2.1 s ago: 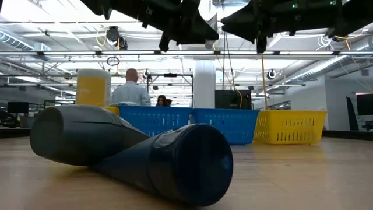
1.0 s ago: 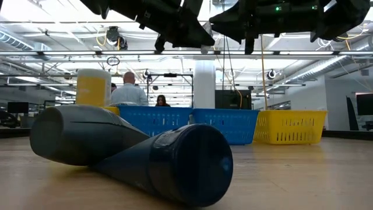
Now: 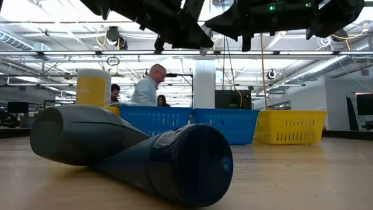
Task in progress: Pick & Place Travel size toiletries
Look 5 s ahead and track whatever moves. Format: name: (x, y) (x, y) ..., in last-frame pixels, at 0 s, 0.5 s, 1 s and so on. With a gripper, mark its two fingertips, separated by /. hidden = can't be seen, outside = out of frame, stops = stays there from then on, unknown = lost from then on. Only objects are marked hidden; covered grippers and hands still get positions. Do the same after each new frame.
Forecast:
small white toothpaste tube: (206, 39) (214, 39) (227, 39) (246, 43) (256, 61) (267, 79) hidden hidden hidden hidden hidden
robot's left gripper: (210, 44)/(212, 43) (208, 45)/(215, 41) (204, 42)/(210, 39) (202, 43)/(209, 40) (202, 43)/(209, 40) (202, 44)/(209, 40) (202, 44)/(209, 40) (207, 43)/(213, 38) (190, 51)/(195, 31) (125, 65)/(135, 53) (121, 82)/(132, 73)
robot's right gripper: (206, 25)/(206, 26) (211, 22)/(211, 22) (223, 21)/(223, 21) (242, 29)/(242, 29) (254, 53)/(254, 53) (258, 68)/(258, 68) (259, 70)/(260, 71) (260, 69)/(260, 72) (267, 68)/(265, 71) stops

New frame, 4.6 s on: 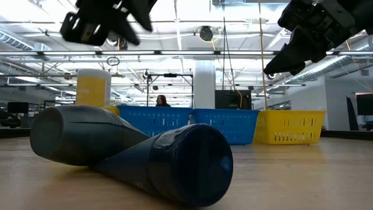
grey bottle: (87, 135) (87, 135) (87, 135) (87, 135) (87, 135) (87, 135) (82, 135) (78, 135) (102, 98) (139, 54) (200, 20)
dark blue tube: (169, 165) (169, 165) (169, 165) (169, 165) (169, 165) (168, 164) (164, 157) (160, 150) (160, 157) (160, 165) (159, 165)
robot's left gripper: (140, 47)/(149, 35) (127, 74)/(138, 64) (137, 68)/(145, 57) (128, 79)/(150, 60) (109, 89)/(144, 65) (107, 98)/(146, 80) (99, 129)/(137, 121) (78, 164)/(113, 166) (87, 156)/(110, 156) (155, 71)/(178, 50) (223, 20)/outside
robot's right gripper: (267, 67)/(265, 71) (267, 68)/(265, 71) (267, 68)/(265, 71) (267, 68)/(265, 71) (267, 68)/(265, 71) (268, 69)/(265, 72) (268, 69)/(266, 72) (268, 69)/(265, 72) (268, 69)/(265, 72) (267, 68)/(265, 71) (260, 41)/(256, 46)

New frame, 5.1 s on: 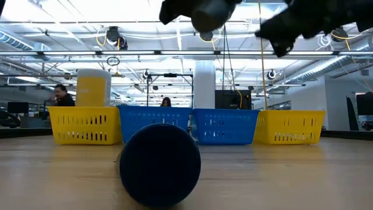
grey bottle: (212, 13) (226, 19) (234, 16) (238, 13) (240, 11) (239, 11) (235, 18) (228, 49) (222, 76) (220, 87) (227, 102)
robot's left gripper: (224, 23)/(238, 3) (234, 23)/(246, 10) (242, 15)/(253, 3) (247, 8)/outside (247, 10)/outside (241, 16)/(259, 0) (214, 28)/(226, 18) (180, 40)/(191, 38) (184, 38)/(194, 34) stops
robot's right gripper: (260, 25)/(256, 31) outside/(253, 11) outside/(246, 3) outside outside outside outside (223, 22)/(220, 32) (211, 62)/(212, 69) (209, 67)/(209, 75) (208, 63)/(209, 75)

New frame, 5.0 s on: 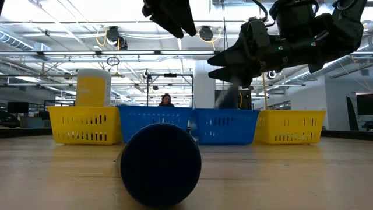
dark blue tube: (160, 165) (160, 165) (160, 165) (160, 165) (160, 165) (160, 165) (163, 159) (166, 150) (170, 142) (163, 73) (162, 52)
robot's left gripper: (184, 39)/(194, 35) (184, 39)/(194, 35) (186, 28)/(184, 11) (184, 64)/(164, 47) (177, 120)/(125, 118) (193, 104)/(157, 110) (198, 118)/(123, 133) (171, 179)/(122, 197) (166, 158)/(159, 160) (158, 89)/(155, 89) (176, 42)/(175, 43)
robot's right gripper: (208, 63)/(209, 75) (208, 65)/(209, 74) (210, 57)/(208, 68) (222, 33)/(213, 49) (240, 15)/(227, 32) (263, 18)/(244, 38) (272, 3)/(250, 26) (272, 3)/(250, 26) (273, 5)/(250, 27) (275, 14)/(252, 35) (276, 16)/(253, 36)

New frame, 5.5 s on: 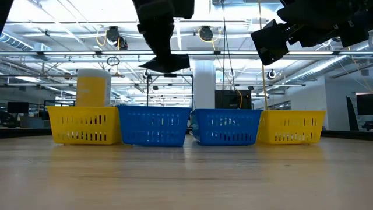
robot's left gripper: (170, 69)/(170, 69) (171, 73)/(171, 73) (169, 73)/(170, 73) (167, 74)/(168, 73) (146, 86)/(152, 87) (152, 107)/(159, 107) (152, 111)/(162, 109) (151, 128)/(161, 128) (149, 132)/(160, 132) (149, 134)/(159, 134) (151, 134)/(155, 134)

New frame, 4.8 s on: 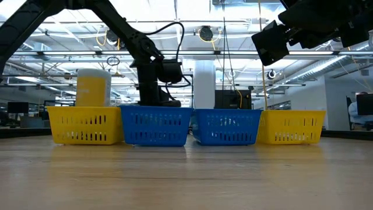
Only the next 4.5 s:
dark blue tube: hidden hidden (146, 94) (155, 68) (163, 45) (162, 42) (159, 44) hidden hidden hidden
robot's left gripper: (150, 134)/(157, 134) (146, 132)/(152, 132) (149, 107)/(154, 107) (168, 66)/(172, 62) (175, 46)/(177, 41) (179, 42)/(180, 39) (172, 48)/(174, 44) (171, 50)/(174, 45) (170, 58)/(172, 61) (166, 93)/(177, 90)

